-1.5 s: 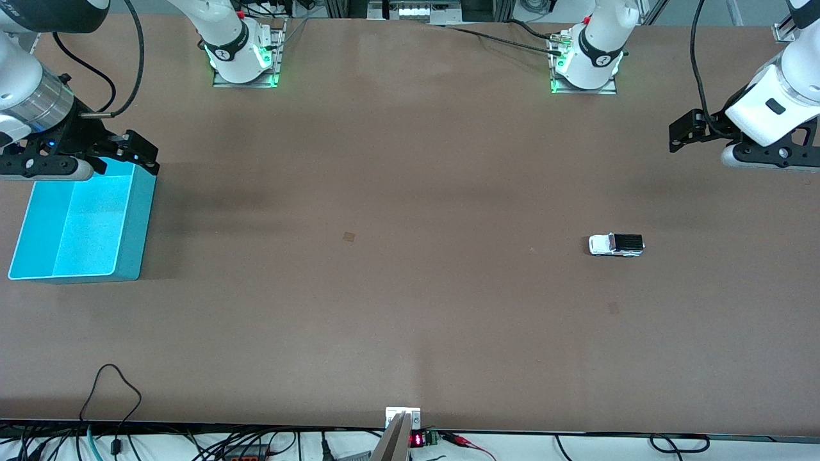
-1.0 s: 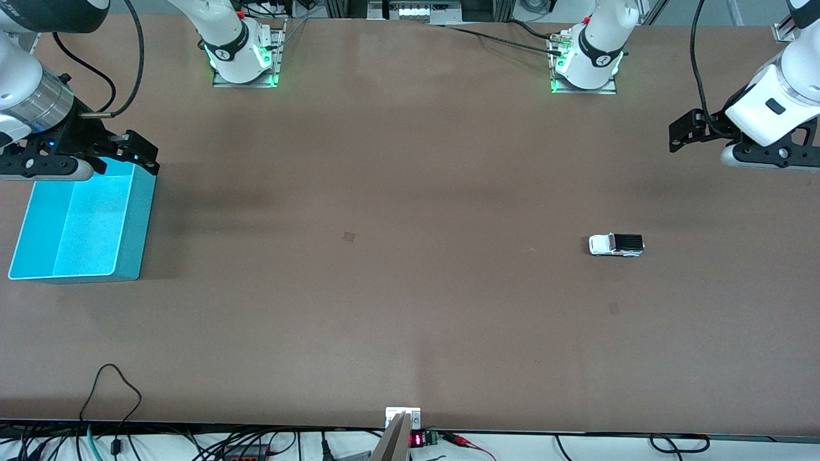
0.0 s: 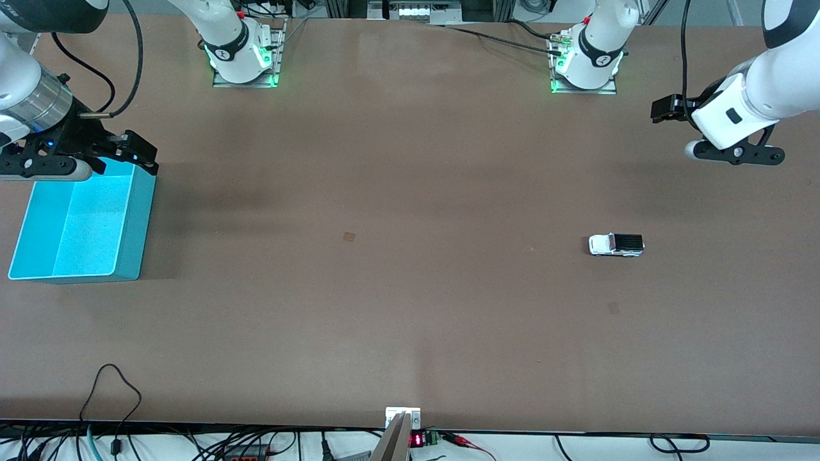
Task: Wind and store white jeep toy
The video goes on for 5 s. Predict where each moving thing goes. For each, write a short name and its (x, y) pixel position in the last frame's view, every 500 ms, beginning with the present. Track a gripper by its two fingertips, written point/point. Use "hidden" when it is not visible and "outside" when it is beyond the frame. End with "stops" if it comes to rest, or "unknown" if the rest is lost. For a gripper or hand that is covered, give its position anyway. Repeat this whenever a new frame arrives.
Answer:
white jeep toy: (616, 245) (616, 245) (616, 245) (616, 245) (616, 245) (616, 245) (616, 245) (617, 245) (628, 245) (655, 246) (679, 247)
robot's left gripper: (657, 118)/(705, 122) (652, 134)/(694, 152) (651, 172)/(680, 203) (637, 208)/(649, 242) (621, 220)/(628, 252) (623, 226)/(629, 258) (620, 236)/(624, 253) (621, 236)/(623, 253) (627, 236)/(629, 253) (660, 238)/(664, 254) (685, 239)/(688, 255)

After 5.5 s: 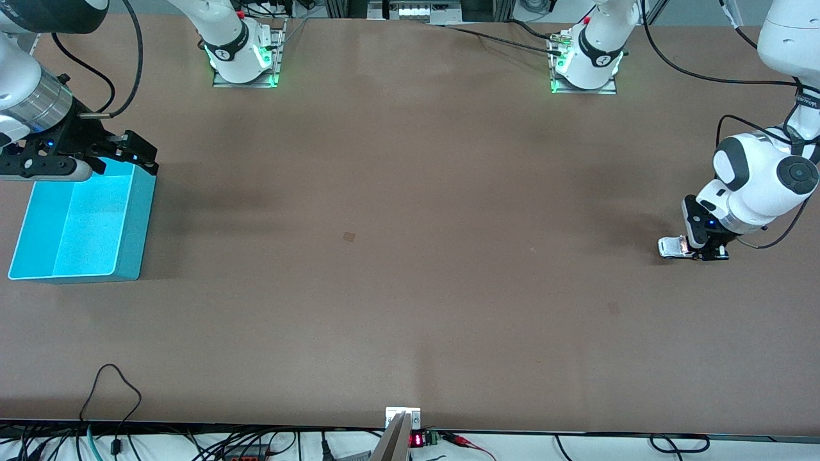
white jeep toy: (685, 247) (682, 247) (659, 246) (611, 244) (548, 243) (476, 240) (400, 237) (331, 235) (285, 232) (270, 232) (269, 232)
robot's left gripper: (691, 239)/(695, 255) (687, 233)/(693, 261) (699, 227)/(705, 260) (710, 220)/(716, 256) (682, 213)/(695, 250) (637, 198)/(665, 230) (637, 191)/(679, 214) (678, 184)/(731, 188) (680, 158)/(733, 162) stops
robot's right gripper: (106, 170)/(154, 171) (106, 170)/(154, 171) (106, 170)/(154, 171) (106, 170)/(154, 171) (106, 170)/(154, 171) (106, 170)/(154, 171) (106, 170)/(154, 171) (106, 170)/(154, 171) (106, 170)/(154, 171) (110, 172)/(158, 172) (170, 195)/(212, 182)

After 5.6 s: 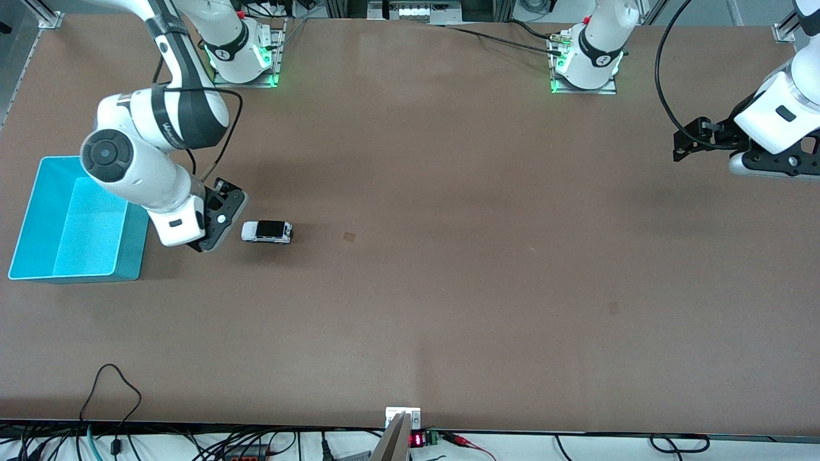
white jeep toy: (266, 232) (266, 232) (266, 232) (266, 232) (259, 233) (217, 235) (165, 226) (106, 210) (85, 203) (94, 201) (100, 201)
robot's right gripper: (217, 241)/(238, 208) (247, 245)/(260, 213) (257, 248)/(269, 217) (266, 243)/(273, 223) (260, 241)/(266, 224) (206, 243)/(221, 228) (154, 227)/(175, 218) (85, 212)/(107, 208) (65, 207)/(87, 205) (82, 208)/(103, 206) (84, 203)/(103, 202)

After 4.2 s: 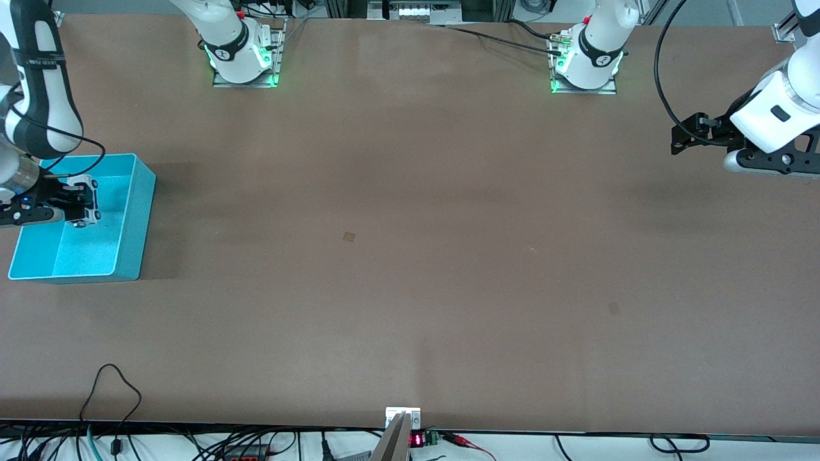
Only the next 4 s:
white jeep toy: (83, 202) (99, 201) stops
robot's right gripper: (69, 208)/(91, 205) (84, 206)/(104, 204) (85, 203)/(104, 203) (77, 208)/(111, 206) (62, 208)/(102, 201) (46, 212)/(89, 200) (66, 204)/(112, 194) (98, 179)/(145, 175) (79, 150)/(130, 148)

